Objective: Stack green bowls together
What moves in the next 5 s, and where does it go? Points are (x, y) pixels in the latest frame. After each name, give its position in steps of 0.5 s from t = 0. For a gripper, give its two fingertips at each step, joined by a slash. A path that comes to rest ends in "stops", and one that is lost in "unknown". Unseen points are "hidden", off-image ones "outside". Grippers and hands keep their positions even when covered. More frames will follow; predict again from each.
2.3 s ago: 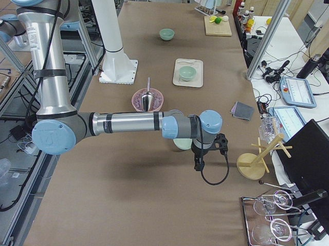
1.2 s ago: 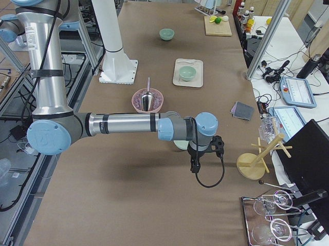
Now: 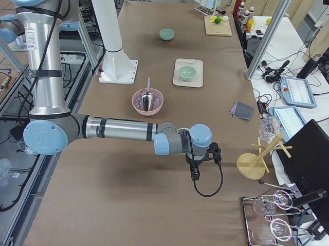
green bowl: (184, 139) (184, 139) (184, 139) (184, 139) (184, 139) (184, 139) hidden hidden (205, 75) (202, 73) (197, 70)
robot's left gripper: outside/(185, 0) outside/(184, 2) outside/(185, 3) outside/(185, 3) outside/(185, 3) (186, 0)/(185, 3) (184, 10)/(184, 14) (177, 22)/(176, 26) (171, 28)/(169, 31) (168, 31)/(167, 33) (168, 33)/(168, 33)
robot's right gripper: (191, 159)/(193, 177) (189, 154)/(192, 170) (189, 146)/(191, 161) (189, 142)/(192, 157) (188, 142)/(190, 155) (189, 147)/(189, 148) (197, 130)/(197, 131) (208, 101)/(207, 101) (203, 85)/(203, 85) (199, 79)/(199, 80) (195, 75)/(195, 76)

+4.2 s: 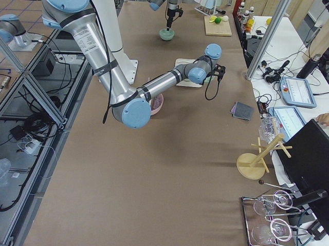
green bowl: (205, 75) (200, 72) (195, 69) (192, 67) (189, 69) (189, 70) stops
green bowl: (167, 34) (167, 36) (167, 37) (169, 38) (174, 41) (183, 49) (191, 56) (191, 60) (190, 64) (189, 66) (188, 68)
robot's left gripper: (169, 29)/(167, 32) (167, 32)/(167, 32) (168, 34)/(168, 34) (170, 36)/(170, 36) (174, 38)/(174, 38) (185, 45)/(185, 45) (190, 53)/(190, 53) (186, 60)/(186, 60) (187, 61)/(187, 61) (188, 63)/(189, 64) (192, 51)/(195, 53)
robot's right gripper: (202, 82)/(201, 83) (198, 77)/(198, 78) (193, 74)/(193, 74) (189, 71)/(189, 72) (188, 72)/(187, 73) (190, 70)/(186, 79) (198, 83)/(194, 95) (198, 101)/(196, 113) (197, 104)/(196, 116) (198, 103)/(196, 116) (200, 105)/(198, 119)

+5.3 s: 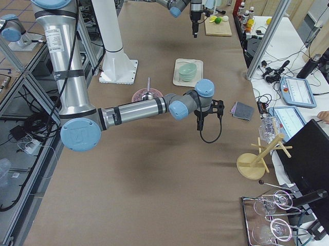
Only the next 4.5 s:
robot's left gripper: (193, 36)/(194, 39) (195, 17)/(193, 21) (194, 2)/(190, 6) outside stops
robot's right gripper: (200, 115)/(200, 129) (197, 133)/(199, 149) (193, 147)/(196, 164) (190, 154)/(194, 171) (190, 154)/(194, 172) (193, 152)/(196, 169) (195, 149)/(198, 167) stops

